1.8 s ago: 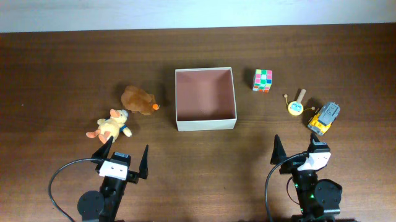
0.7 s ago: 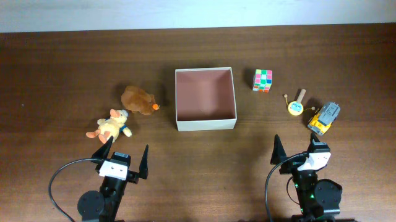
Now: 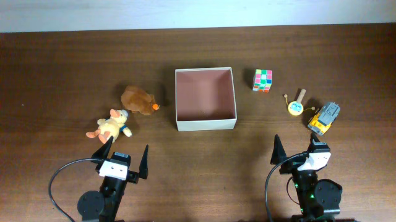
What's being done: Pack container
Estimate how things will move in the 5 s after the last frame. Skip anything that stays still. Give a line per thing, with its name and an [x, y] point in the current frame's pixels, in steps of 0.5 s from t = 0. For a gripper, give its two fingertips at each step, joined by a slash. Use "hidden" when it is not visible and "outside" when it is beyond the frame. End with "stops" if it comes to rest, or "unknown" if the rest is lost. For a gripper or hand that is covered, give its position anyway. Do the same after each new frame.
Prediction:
yellow and grey toy truck: [324, 118] [324, 118] [324, 118] [324, 118] [324, 118] [324, 118] [324, 118] [322, 117] [322, 117] [316, 105] [294, 79]
robot's right gripper: [277, 136]/[308, 134] [277, 135]/[309, 132] [280, 93]/[315, 91] [298, 86]/[327, 104] [318, 99]/[341, 120] [314, 102]/[336, 121] [308, 110]/[331, 128] [313, 114]/[325, 123] [314, 114]/[325, 122] [305, 103]/[316, 111] [290, 69]/[299, 76]

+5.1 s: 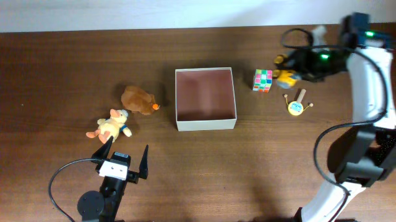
yellow and grey toy truck: [289, 73] [219, 79] [190, 89] [192, 86] [191, 86] [189, 88] [188, 91] [187, 92] [185, 92] [184, 92] [190, 92]
robot's right gripper: [278, 67]/[288, 73] [197, 76]/[210, 75] [182, 90]/[196, 88] [184, 86]/[198, 84] [183, 85]/[197, 84] [178, 86]/[197, 85] [191, 86]/[202, 86] [198, 87]/[208, 86] [194, 87]/[203, 86] [199, 88]/[210, 88] [217, 86]/[228, 87]

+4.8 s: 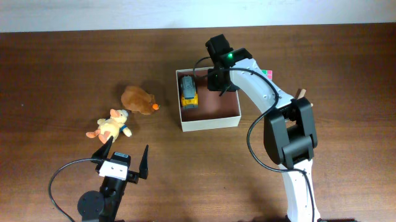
multicoloured puzzle cube: [262, 81] [262, 81] [262, 81] [262, 81] [262, 81] [262, 81] [262, 81] [262, 81] [262, 81] [267, 71] [244, 70]
robot's right gripper: [214, 86]/[225, 86] [218, 88]/[229, 90] [214, 83]/[227, 84] [233, 53]/[258, 56] [260, 66]/[283, 68] [254, 76]/[276, 77] [251, 81]/[271, 82] [253, 84]/[268, 86] [254, 84]/[267, 86] [258, 75]/[272, 76] [238, 66]/[252, 65]

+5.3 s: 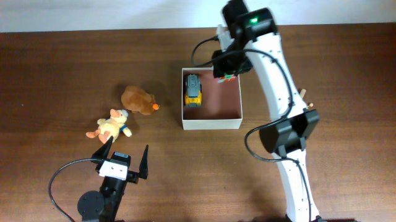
multicoloured puzzle cube: [225, 71] [225, 83] [224, 90] [225, 91] [227, 89] [227, 89] [227, 89] [228, 89] [230, 89] stops
robot's right gripper: [216, 75]/[230, 72] [217, 86]/[231, 83] [215, 90]/[230, 87] [216, 88]/[228, 86] [214, 84]/[221, 83] [203, 84]/[207, 83] [209, 84]/[211, 84] [214, 88]/[215, 88] [218, 85]/[220, 84] [214, 74]/[218, 73] [237, 51]/[265, 50]

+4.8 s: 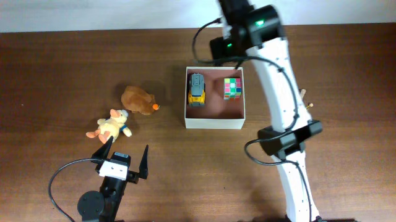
yellow rattle drum with wooden handle: [298, 104] [298, 104] [298, 104] [298, 104] [298, 104] [298, 104] [297, 104] [297, 104] [295, 105] [292, 106] [283, 99]
robot's right gripper: [217, 58]/[240, 53] [285, 67]/[317, 73] [278, 94]/[302, 104] [288, 90]/[309, 99] [294, 95]/[311, 102] [295, 97]/[307, 101] [298, 97]/[308, 100] [300, 95]/[306, 97] [290, 95]/[293, 95] stops

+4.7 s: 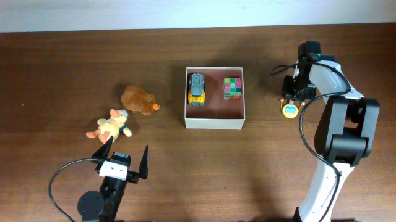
yellow rattle drum with wooden handle: [291, 107] [277, 94] [263, 80] [246, 85] [228, 93] [213, 100] stops
robot's left gripper: [114, 138]/[146, 146] [114, 138]/[146, 146] [114, 138]/[146, 146] [114, 138]/[146, 146] [114, 138]/[146, 146] [114, 138]/[146, 146] [114, 138]/[146, 146] [114, 138]/[146, 146] [114, 138]/[146, 146] [115, 136]/[148, 145] [106, 115]/[140, 124]
robot's right gripper: [290, 98]/[291, 98] [289, 84]/[290, 84] [266, 66]/[268, 66] [217, 65]/[219, 65] [210, 80]/[212, 80] [202, 79]/[220, 77] [205, 71]/[227, 68] [282, 42]/[315, 45] [330, 43]/[364, 53] stops

